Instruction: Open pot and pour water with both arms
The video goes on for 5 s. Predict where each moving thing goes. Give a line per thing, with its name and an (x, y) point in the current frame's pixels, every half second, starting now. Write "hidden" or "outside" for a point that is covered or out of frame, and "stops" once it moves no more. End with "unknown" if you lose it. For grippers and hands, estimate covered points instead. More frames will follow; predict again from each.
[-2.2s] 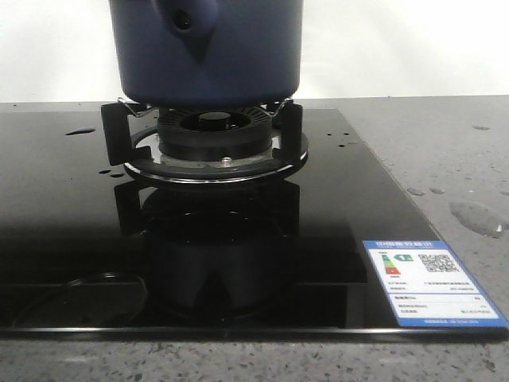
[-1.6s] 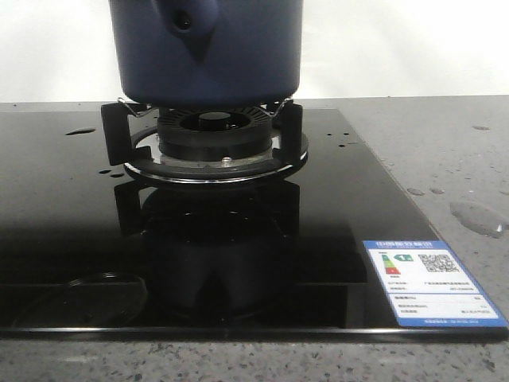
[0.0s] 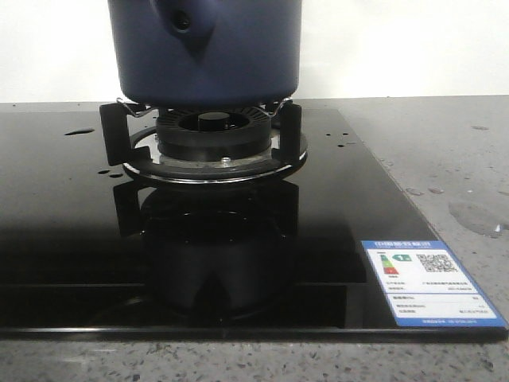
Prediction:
light blue bowl: hidden (501, 5) (500, 73) (495, 115) stops

